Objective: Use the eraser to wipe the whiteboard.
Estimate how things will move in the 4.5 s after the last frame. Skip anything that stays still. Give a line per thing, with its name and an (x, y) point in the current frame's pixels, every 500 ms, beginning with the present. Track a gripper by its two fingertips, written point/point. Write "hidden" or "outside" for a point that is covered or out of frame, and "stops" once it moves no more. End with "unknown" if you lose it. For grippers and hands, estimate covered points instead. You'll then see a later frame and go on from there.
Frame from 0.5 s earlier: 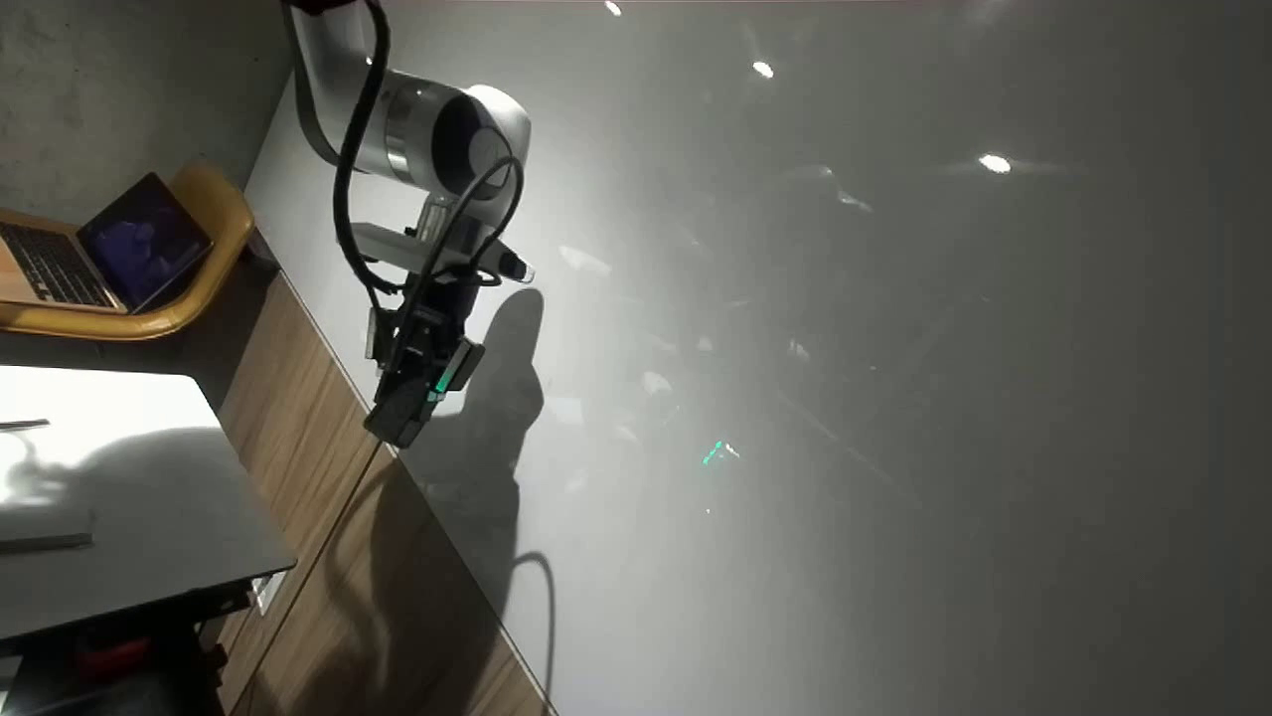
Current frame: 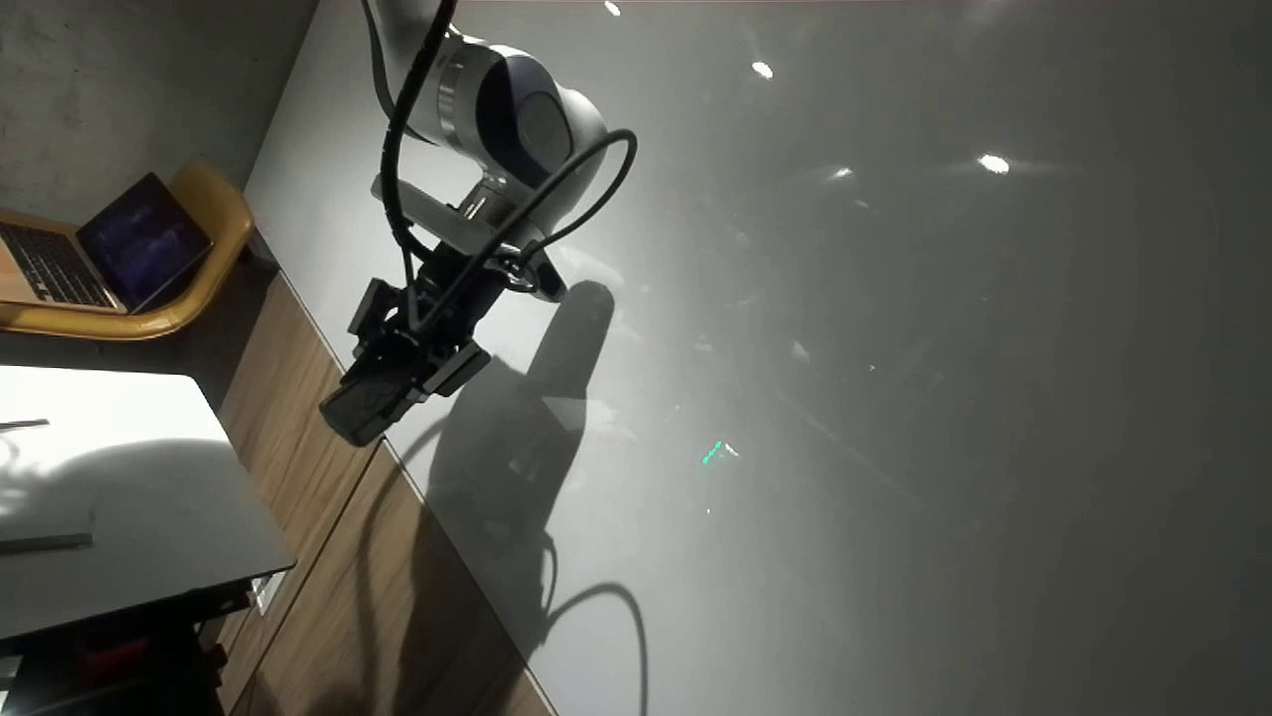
black whiteboard eraser: (376, 394) (309, 417) (242, 439) (191, 458) (201, 462) stops
gripper: (390, 420)/(352, 392) (316, 445)/(280, 413) (220, 458)/(185, 424) (192, 486)/(162, 451) (209, 500)/(166, 443) (223, 500)/(174, 440) (281, 400)/(212, 361) (364, 321)/(296, 290) (405, 279)/(338, 251) (404, 278)/(337, 251)

